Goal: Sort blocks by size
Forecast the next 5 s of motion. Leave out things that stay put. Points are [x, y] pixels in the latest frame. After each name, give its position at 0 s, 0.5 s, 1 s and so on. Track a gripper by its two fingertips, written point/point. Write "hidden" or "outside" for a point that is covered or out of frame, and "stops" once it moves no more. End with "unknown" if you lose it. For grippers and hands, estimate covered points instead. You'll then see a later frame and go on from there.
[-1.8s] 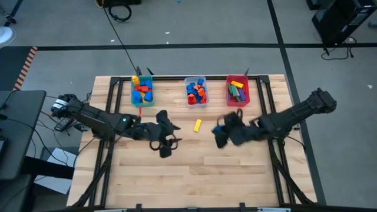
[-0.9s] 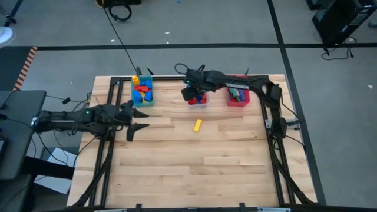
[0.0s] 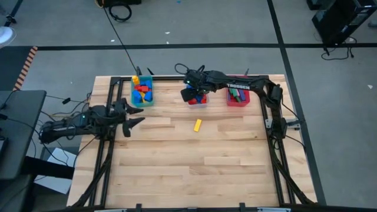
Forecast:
long yellow block: [197, 125] [197, 125] [197, 125] [197, 125] hidden hidden hidden hidden hidden [240, 88] [241, 90]
robot's left gripper: [144, 111]/[145, 118] [149, 121]/[148, 128] stops
robot's right gripper: [190, 94]/[197, 92] [197, 98]/[203, 95] [199, 106]/[207, 105] [194, 123]/[203, 123] [197, 129]/[204, 128] [201, 127]/[205, 125] [219, 105]/[223, 103] [230, 91]/[234, 89] [235, 88]/[240, 87] [234, 89]/[242, 87] [235, 91]/[235, 90]

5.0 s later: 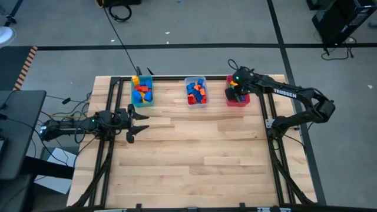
robot's right gripper: [235, 91]/[235, 90] [215, 98]/[215, 98] [221, 125]/[221, 125] [231, 127]/[231, 127] [237, 123]/[237, 123] stops

